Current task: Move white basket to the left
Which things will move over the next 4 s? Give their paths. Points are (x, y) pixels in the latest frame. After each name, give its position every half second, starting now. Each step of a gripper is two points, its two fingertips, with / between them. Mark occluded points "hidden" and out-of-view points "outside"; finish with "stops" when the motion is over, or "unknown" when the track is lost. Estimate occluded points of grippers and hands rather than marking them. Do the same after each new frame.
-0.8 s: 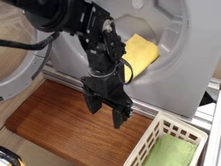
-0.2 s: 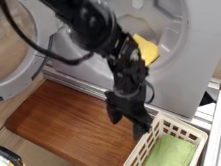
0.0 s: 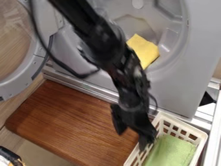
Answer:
white plastic basket: (167, 151) (167, 152) (165, 153) (144, 140) (103, 122) (90, 121) (80, 119) (76, 119) (71, 119)
folded green cloth: (169, 156) (169, 156) (167, 158) (143, 146) (105, 129) (92, 126) (83, 125) (80, 125) (76, 125)
black robot gripper: (120, 134)/(142, 151) (131, 147)/(142, 156) (137, 155)/(141, 158) (115, 139)/(119, 143) (77, 122)/(81, 125) (65, 121)/(69, 124) (55, 118)/(62, 123) (47, 110)/(62, 119) (39, 102)/(62, 115)

